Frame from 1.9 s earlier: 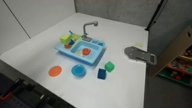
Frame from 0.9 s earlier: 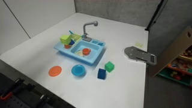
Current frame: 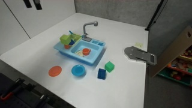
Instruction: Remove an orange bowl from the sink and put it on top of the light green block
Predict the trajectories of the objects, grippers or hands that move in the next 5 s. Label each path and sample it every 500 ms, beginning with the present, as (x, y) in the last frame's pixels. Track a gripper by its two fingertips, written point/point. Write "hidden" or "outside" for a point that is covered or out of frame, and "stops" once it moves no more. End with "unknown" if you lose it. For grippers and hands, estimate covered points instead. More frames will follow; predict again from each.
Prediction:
gripper: (39, 10)/(30, 8) (62, 13)/(55, 11) (75, 27)/(69, 24) (78, 30)/(71, 27) (80, 29)/(73, 25) (84, 33)/(78, 28) (87, 42)/(82, 37) (89, 48)/(83, 42) (89, 51)/(83, 46) (88, 52)/(83, 46) (88, 54)/(83, 48)

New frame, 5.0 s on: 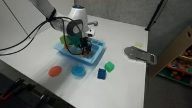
orange cup with handle: (86, 52) (86, 50) (86, 48) (84, 38) (80, 31) (72, 28) (65, 29) (63, 32) (63, 34) stops
gripper: (88, 54)/(83, 48) (88, 53)/(84, 49) (89, 49)/(85, 46) (88, 38)/(84, 35) (83, 30)/(79, 28) (76, 28)/(71, 26) (68, 30)/(63, 28) (65, 32)/(60, 30) (66, 35)/(61, 32) (67, 34)/(61, 31) (68, 31)/(60, 27)

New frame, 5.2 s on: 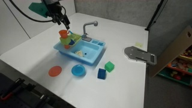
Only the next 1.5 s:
gripper: (68, 29)/(60, 25) (68, 24)/(60, 20) (66, 13)/(57, 10) outside

